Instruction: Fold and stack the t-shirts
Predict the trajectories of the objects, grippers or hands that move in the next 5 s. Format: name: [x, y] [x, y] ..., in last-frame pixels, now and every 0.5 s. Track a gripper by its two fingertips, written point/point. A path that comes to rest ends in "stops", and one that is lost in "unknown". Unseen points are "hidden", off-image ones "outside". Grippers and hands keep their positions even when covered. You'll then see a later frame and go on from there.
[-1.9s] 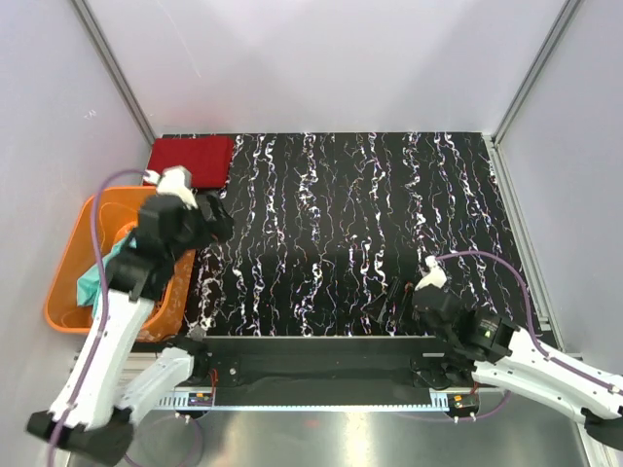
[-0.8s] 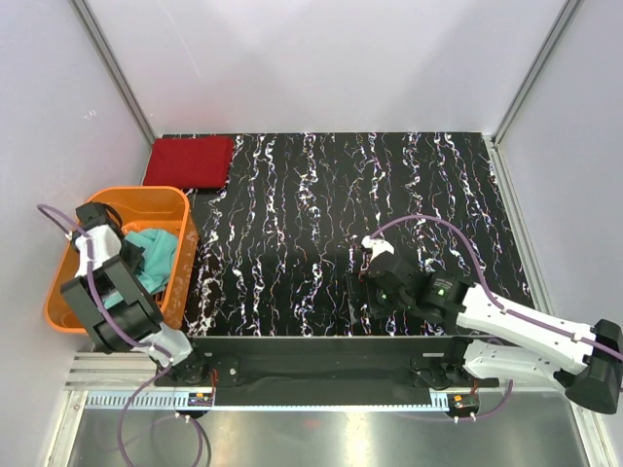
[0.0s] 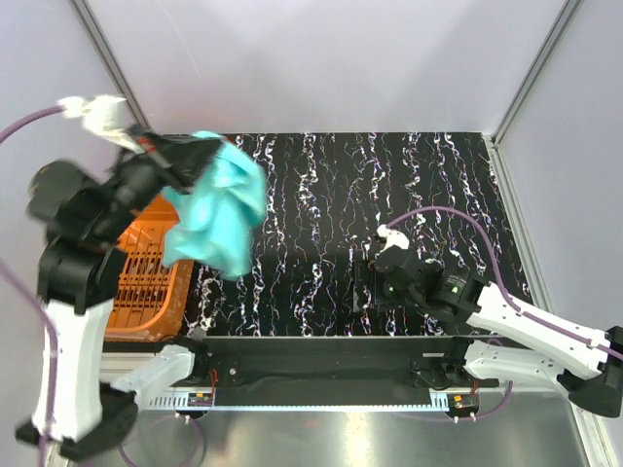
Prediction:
turquoise t-shirt: [216, 207] [285, 266] [349, 279] [355, 286] [355, 286] [355, 286] [356, 278] [380, 264] [378, 194] [376, 125] [356, 176]
robot's left gripper: [224, 136]/[224, 136] [334, 234]/[334, 234] [323, 209]/[343, 219] [296, 279]/[317, 283] [295, 275]/[318, 278] [300, 278]/[307, 279] [311, 244]/[311, 244] [342, 225]/[342, 225] [325, 141]/[325, 141] [315, 29]/[315, 29] [264, 188]/[266, 188]
robot's right gripper: [345, 300]/[377, 296] [358, 282]/[393, 283] [364, 280]/[398, 278] [337, 305]/[368, 298] [343, 320]/[370, 319] [353, 319]/[358, 319] [371, 278]/[371, 278] [482, 202]/[482, 202] [417, 125]/[417, 125] [455, 46]/[455, 46] [326, 235]/[326, 235]

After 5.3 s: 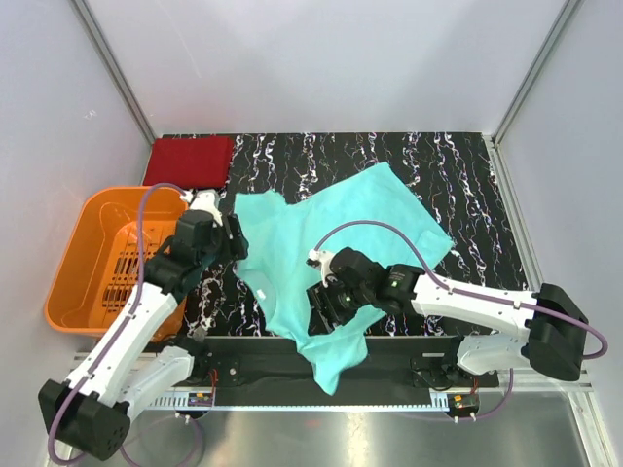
turquoise t-shirt: [336, 258] [334, 265] [339, 257] [343, 244] [343, 222] stops
robot's left gripper: [221, 246]/[247, 242] [264, 240]/[285, 238] [281, 260]/[300, 257] [296, 214]/[311, 212] [271, 191]/[291, 189] [309, 246]/[321, 246] [302, 249]/[316, 249] [283, 244]/[298, 243] [244, 267]/[264, 259] [245, 305]/[255, 299] [258, 318]/[268, 313]
robot's right gripper: [309, 332]/[322, 321] [334, 203]/[366, 201] [337, 214]/[363, 204] [373, 200]/[401, 199] [384, 191]/[413, 195] [415, 237]/[435, 245] [422, 231]/[437, 242] [426, 237]/[435, 245] [436, 245]/[436, 245] stops

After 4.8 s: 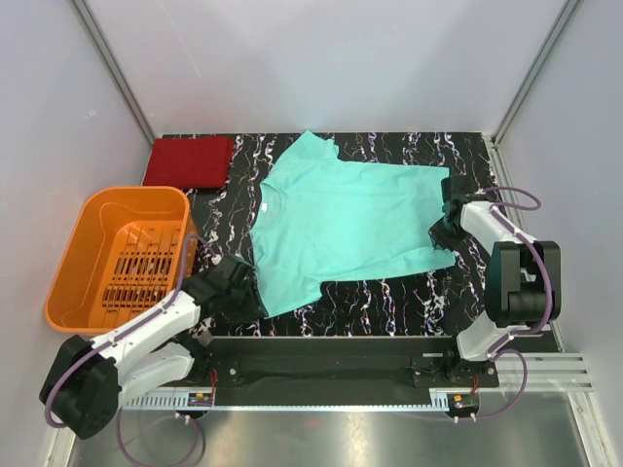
turquoise t-shirt: [343, 222] [342, 223] [341, 225] [343, 224] [348, 216] [352, 210] [353, 209] stops
robot's left gripper: [256, 318]/[267, 313] [264, 312]/[271, 309] [264, 308]/[264, 308] [271, 298]/[271, 298] [281, 239]/[281, 239] [269, 230]/[269, 230] [276, 211]/[276, 211] [276, 207]/[276, 207] [282, 202]/[282, 202] [282, 202]/[282, 202] [283, 197]/[283, 197]
robot's right gripper: [437, 246]/[437, 246] [435, 245]/[435, 245] [437, 256]/[437, 256] [435, 283]/[435, 283] [450, 254]/[450, 254] [457, 247]/[457, 247] [455, 234]/[455, 234] stops

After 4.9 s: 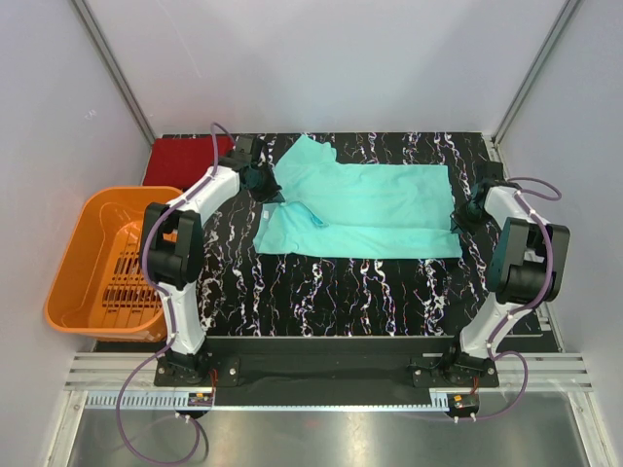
turquoise t-shirt: [354, 204] [355, 204] [355, 204] [355, 203] [355, 203] [355, 203] [355, 203] [351, 207] [345, 222] [346, 229] [347, 230]
robot's left gripper: [283, 199]/[283, 199] [288, 196]/[288, 196] [284, 200]/[291, 196] [247, 203]/[266, 194] [255, 254]/[267, 246] [254, 252]/[266, 242] [257, 245]/[259, 243] [257, 244]/[258, 243] [245, 263]/[245, 263] [247, 269]/[260, 261] [273, 253]/[280, 249]
robot's right gripper: [454, 231]/[454, 231] [455, 232]/[455, 232] [454, 235]/[455, 235] [451, 223]/[473, 244] [443, 254]/[458, 269] [441, 252]/[457, 269] [443, 247]/[457, 262] [443, 250]/[454, 262] [448, 276]/[448, 276] [451, 250]/[467, 267] [438, 247]/[440, 250]

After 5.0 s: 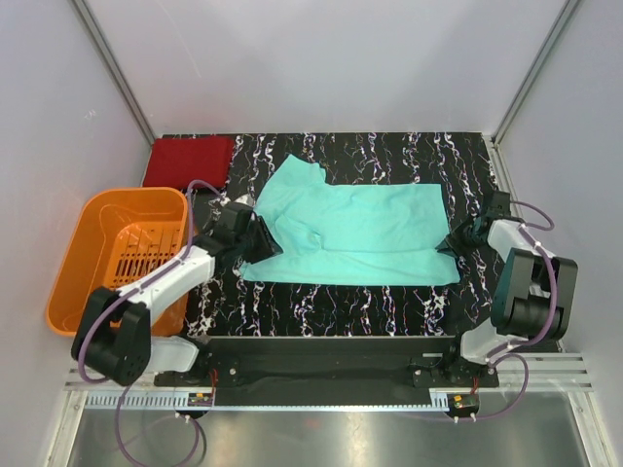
robot's left gripper: [275, 253]/[282, 250] [275, 228]/[291, 223] [272, 182]/[282, 179] [266, 182]/[275, 181] [269, 191]/[277, 190] [266, 185]/[276, 183] [269, 170]/[279, 168] [273, 173]/[281, 171] [279, 175]/[282, 174] stops
robot's right gripper: [438, 247]/[440, 249] [445, 248]/[451, 254] [445, 193]/[464, 210] [446, 185]/[458, 193] [441, 187]/[451, 193] [440, 186]/[450, 192] [440, 186]/[450, 192] [440, 186]/[450, 192] [439, 188]/[449, 194] [438, 182]/[448, 188] [441, 184]/[441, 184]

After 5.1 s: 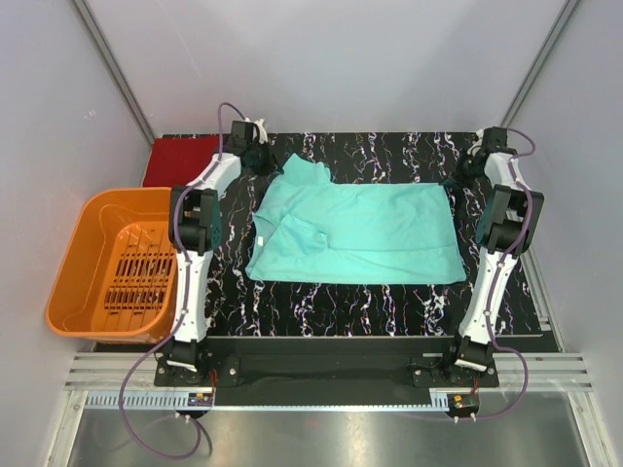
turquoise t-shirt: [351, 229] [351, 230] [351, 232] [351, 239] [351, 243] stops
robot's left gripper: [282, 170]/[282, 170] [280, 157]/[280, 157] [275, 174]/[275, 174] [269, 196]/[269, 196] [265, 211]/[265, 211] [257, 225]/[263, 222] [275, 210]/[286, 208] [331, 209]/[340, 209] [327, 220]/[335, 220] [308, 232]/[310, 231] [309, 243]/[311, 242]
robot's right gripper: [441, 183]/[441, 183] [444, 187]/[444, 187] [450, 194]/[450, 194] [451, 213]/[451, 213] [454, 221]/[454, 221] [455, 235]/[463, 240] [414, 205]/[428, 214] [386, 213]/[394, 219] [378, 212]/[390, 220] [325, 206]/[340, 211] [320, 216]/[328, 218]

